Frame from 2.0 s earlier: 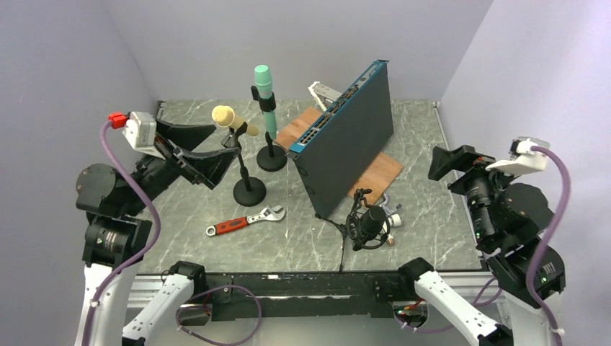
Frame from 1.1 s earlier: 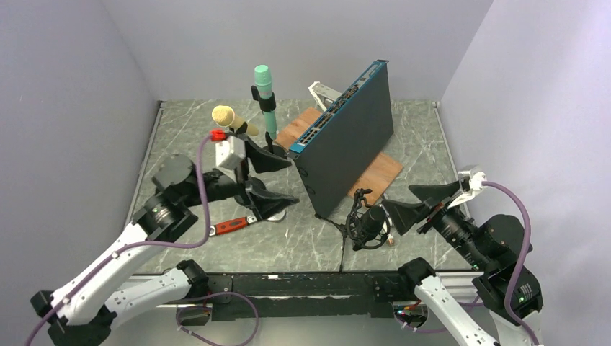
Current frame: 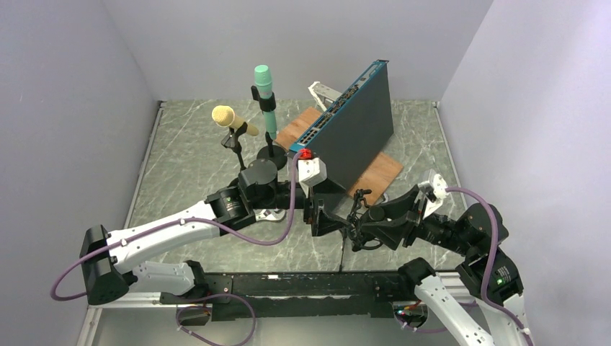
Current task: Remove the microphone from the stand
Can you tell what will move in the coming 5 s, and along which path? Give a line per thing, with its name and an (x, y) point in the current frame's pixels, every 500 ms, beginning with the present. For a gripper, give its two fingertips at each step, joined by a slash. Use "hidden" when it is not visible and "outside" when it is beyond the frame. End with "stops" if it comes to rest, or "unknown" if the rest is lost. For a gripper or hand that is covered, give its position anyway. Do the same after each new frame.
black handheld microphone: (369, 225) (369, 221) (377, 209) (394, 182) (412, 164) (418, 172) (421, 190) (418, 198) stops
robot's left gripper: (346, 192)/(351, 223) (349, 196)/(355, 226) (350, 197)/(356, 226) (350, 196)/(358, 225) (342, 185)/(355, 213) (321, 175)/(339, 201) (310, 171)/(330, 196) stops
robot's right gripper: (362, 222)/(368, 207) (362, 215)/(368, 200) (372, 197)/(379, 179) (393, 166)/(402, 147) (427, 116)/(444, 114) (431, 141)/(445, 144) (423, 163)/(436, 164) (418, 173)/(430, 174) (414, 173)/(426, 174) (407, 169)/(431, 172) (392, 145)/(421, 153)

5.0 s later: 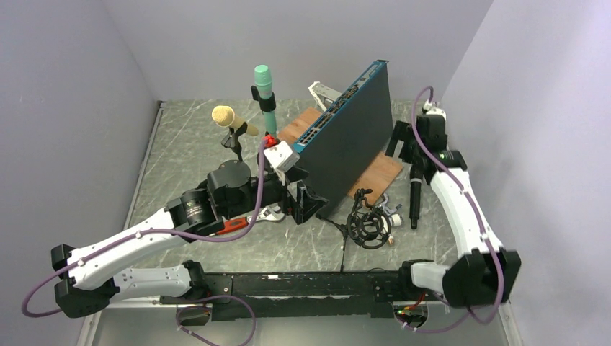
black tripod stand with shock mount: (362, 226) (362, 226) (362, 226) (362, 226) (353, 228) (341, 230) (324, 231) (313, 231) (314, 229) (313, 225) (307, 219)
robot's left gripper: (310, 175)/(329, 200) (322, 185)/(338, 213) (334, 198)/(345, 228) (355, 194)/(364, 215) (365, 202)/(366, 204) (341, 209)/(342, 210) (317, 208)/(318, 209) (313, 207)/(314, 208) (314, 206)/(315, 207) (313, 203)/(314, 204) (306, 197)/(308, 199)
robot's right gripper: (391, 149)/(419, 157) (377, 191)/(398, 201) (370, 202)/(390, 212) (377, 198)/(398, 207) (375, 199)/(397, 207) (358, 204)/(377, 209) (321, 225)/(337, 222) (310, 226)/(316, 224) (310, 230)/(313, 228) (310, 227)/(311, 225) (303, 221)/(305, 219)

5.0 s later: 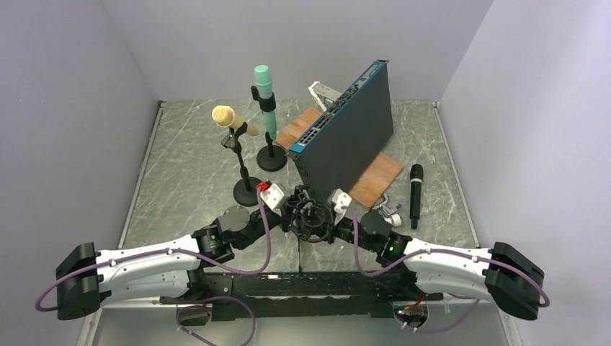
robot's left gripper: (306, 198)/(308, 199) (305, 197)/(306, 198) (305, 197)/(307, 199) (305, 197)/(307, 199) (307, 197)/(308, 198) (308, 197)/(309, 198) (308, 197)/(309, 198) (308, 196)/(309, 198) (304, 192)/(305, 193) (305, 194)/(308, 197) (293, 197)/(313, 218)
robot's right gripper: (303, 221)/(305, 219) (302, 222)/(306, 215) (313, 231)/(332, 214) (317, 220)/(332, 224) (308, 208)/(311, 223) (307, 212)/(307, 219) (305, 216)/(306, 222) (304, 217)/(305, 220) (298, 217)/(301, 214) (298, 219)/(310, 205) (317, 224)/(334, 210)

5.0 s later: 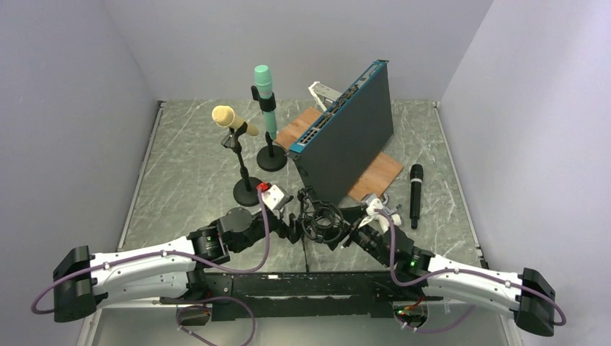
black tripod stand with shock mount: (317, 222) (316, 222) (316, 222) (316, 223) (315, 225) (306, 234) (298, 239) stops
robot's left gripper: (294, 197)/(313, 217) (274, 184)/(294, 212) (289, 160)/(311, 188) (292, 178)/(313, 199) (293, 182)/(313, 200) (291, 187)/(311, 202) (284, 196)/(307, 211) (280, 162)/(306, 182) (220, 138)/(255, 153) (192, 134)/(228, 139) (168, 167)/(204, 170)
robot's right gripper: (316, 224)/(333, 209) (335, 217)/(359, 212) (341, 216)/(365, 214) (342, 216)/(366, 215) (342, 217)/(366, 215) (341, 217)/(365, 216) (340, 217)/(365, 215) (337, 211)/(363, 208) (316, 190)/(344, 184) (284, 181)/(311, 170) (238, 147)/(264, 125)

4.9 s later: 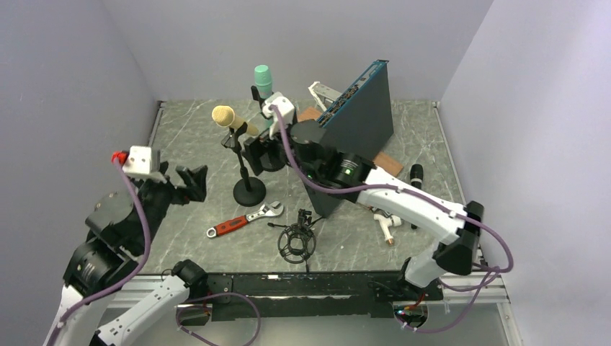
cream-yellow microphone: (234, 120) (234, 120) (231, 119) (231, 119) (232, 116) (234, 114) (237, 106) (243, 87) (348, 86) hidden (439, 177)
robot's left gripper: (170, 161)/(206, 164) (177, 180)/(211, 184) (197, 169)/(229, 173) (213, 146)/(242, 153) (210, 142)/(239, 146) (218, 139)/(242, 144) (229, 141)/(235, 143) (226, 143)/(234, 145) (222, 142)/(238, 146) (220, 145)/(244, 150) (218, 146)/(244, 152)
robot's right gripper: (243, 151)/(270, 130) (212, 133)/(235, 110) (217, 123)/(229, 110) (217, 124)/(228, 110) (216, 123)/(228, 110) (216, 123)/(228, 110) (214, 120)/(226, 107) (215, 89)/(231, 76) (332, 76)/(353, 70) (415, 120)/(433, 122) (435, 159)/(450, 162)

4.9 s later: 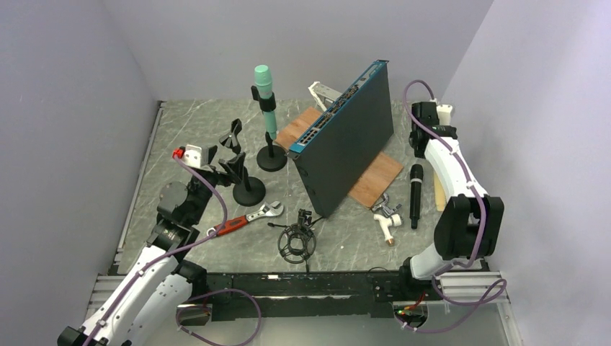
cream-yellow microphone: (438, 176) (441, 182) (436, 186) (431, 189) stops
robot's left gripper: (217, 146)/(243, 152) (218, 147)/(244, 153) (217, 146)/(243, 152) (218, 147)/(244, 153) (218, 147)/(244, 153) (212, 134)/(241, 138) (202, 112)/(231, 111) (226, 123)/(244, 125) (237, 133)/(242, 134) (236, 148)/(247, 150) (228, 111)/(256, 115)
robot's right gripper: (433, 157)/(448, 159) (436, 172)/(450, 176) (424, 177)/(437, 181) (420, 174)/(438, 180) (418, 172)/(438, 178) (413, 159)/(439, 167) (378, 144)/(406, 149) (382, 138)/(410, 143) (382, 137)/(411, 142) (381, 137)/(410, 141) (380, 128)/(408, 132)

